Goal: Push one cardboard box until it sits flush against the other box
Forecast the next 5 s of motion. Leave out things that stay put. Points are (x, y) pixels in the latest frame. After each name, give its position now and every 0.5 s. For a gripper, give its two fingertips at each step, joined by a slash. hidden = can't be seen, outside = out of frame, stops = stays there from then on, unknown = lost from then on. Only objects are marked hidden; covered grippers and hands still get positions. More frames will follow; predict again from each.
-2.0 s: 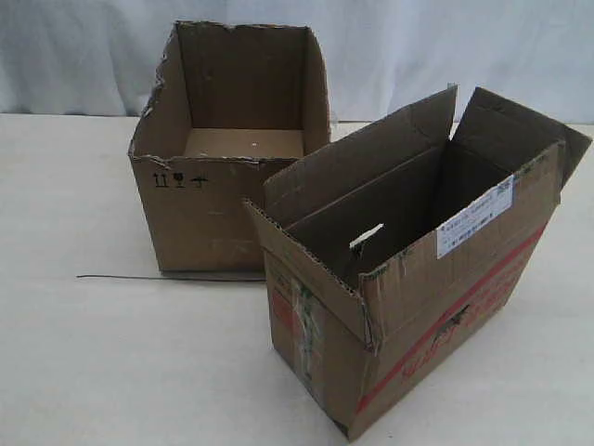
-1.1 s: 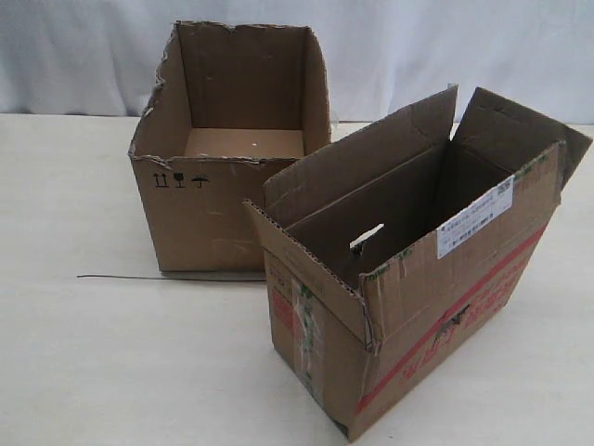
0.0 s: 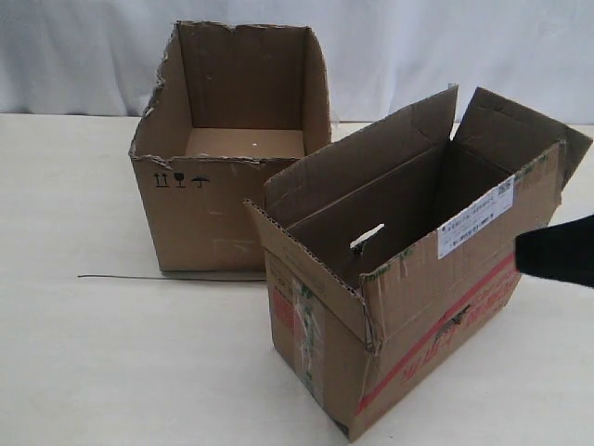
narrow cardboard box with red print: (407, 262) (407, 262) (407, 262) (410, 259) (414, 256) (440, 237) (460, 210) (468, 195) (469, 190) stops
robot's right gripper: (518, 253)/(522, 253) (434, 343)/(439, 339) (297, 403)/(303, 397) (324, 350)/(330, 346) (365, 323)/(371, 318) (414, 300)/(419, 296) (453, 241)/(458, 237) (466, 226)/(471, 223) (465, 199)/(470, 196) (464, 183)/(469, 179) (505, 94)/(512, 92)

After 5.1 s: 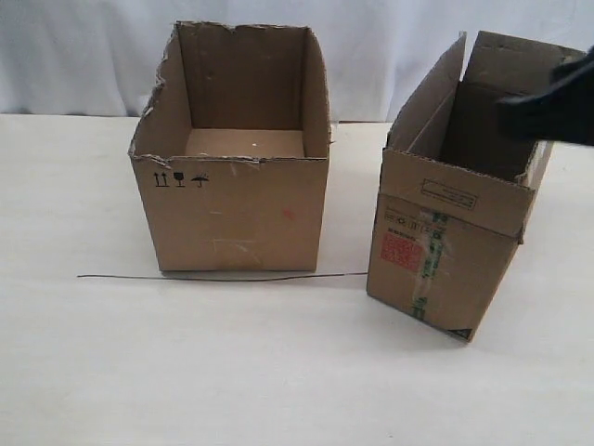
narrow cardboard box with red print: (470, 187) (470, 187) (470, 187) (470, 187) (470, 187) (458, 180) (446, 174) stops
robot's right gripper: (580, 68)/(587, 67) outside outside (588, 241)/(591, 244) (551, 220)/(553, 223) (506, 206)/(508, 209) (477, 187)/(479, 190) (471, 176)/(472, 179) (511, 168)/(513, 171) (511, 201)/(513, 204) (485, 194)/(486, 197)

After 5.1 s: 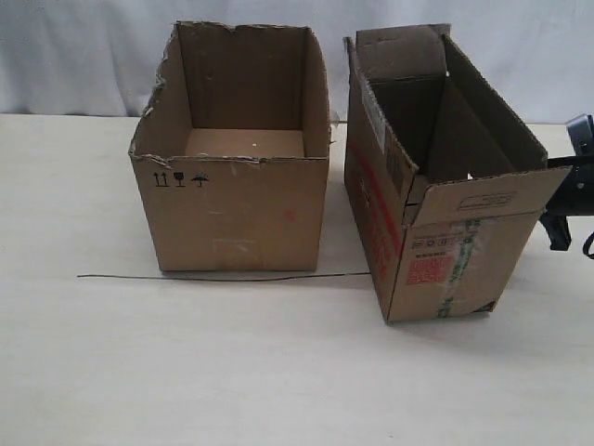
robot's right gripper: (479, 195)/(481, 198) (478, 193)/(479, 196) (469, 161)/(470, 164) (447, 159)/(448, 162) (447, 159)/(447, 162) (494, 146)/(495, 149) outside (565, 212)/(567, 216) (507, 203)/(509, 206) (516, 195)/(518, 199) (533, 148)/(534, 152)

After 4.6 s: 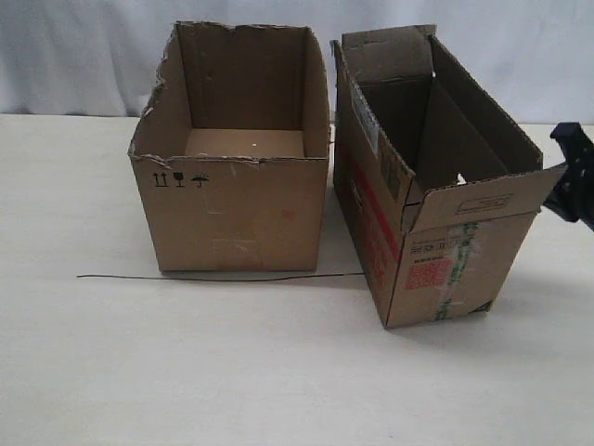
narrow cardboard box with red print: (433, 177) (433, 177) (433, 177) (433, 176) (433, 176) (433, 176) (433, 176) (429, 178) (427, 178) (412, 182) (408, 183)
robot's right gripper: (523, 180)/(525, 183) (519, 153)/(520, 156) (450, 156)/(451, 159) (425, 156)/(426, 158) (430, 150)/(431, 152) (558, 137)/(559, 140) (534, 209)/(535, 213) (490, 204)/(491, 207) (487, 203)/(488, 206) (461, 206)/(463, 209) (547, 181)/(549, 184)

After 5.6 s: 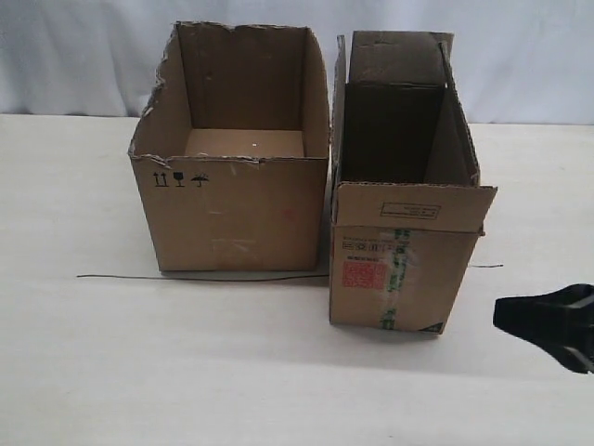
narrow cardboard box with red print: (407, 183) (407, 183) (396, 173) (387, 157) (396, 146) (400, 143) (402, 142) (402, 142) (403, 142) (403, 142) (395, 142)
robot's right gripper: (504, 312)/(508, 313) (435, 305)/(439, 304) (417, 250)/(421, 250) (401, 228)/(405, 228) (410, 212)/(415, 212) (418, 199)/(422, 199) (405, 202)/(410, 202) outside (474, 139)/(476, 142) (440, 159)/(441, 162) (427, 163)/(428, 165)

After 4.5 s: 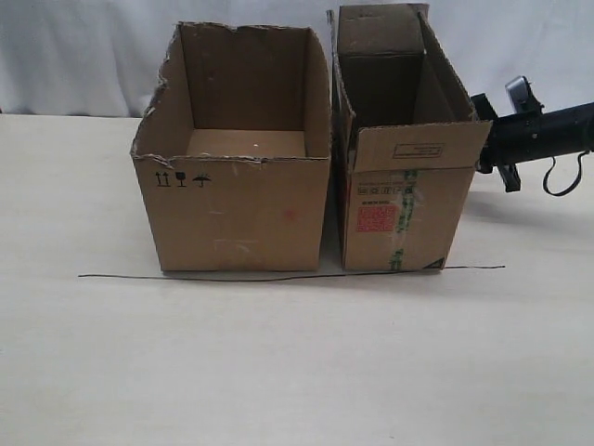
robot's right gripper: (441, 159)/(442, 162) (427, 162)/(428, 164) (476, 177)/(477, 179) (438, 203)/(440, 205) (445, 196)/(447, 198) (456, 141)/(457, 143) (425, 135)/(426, 137) (519, 99)/(521, 102) outside outside outside

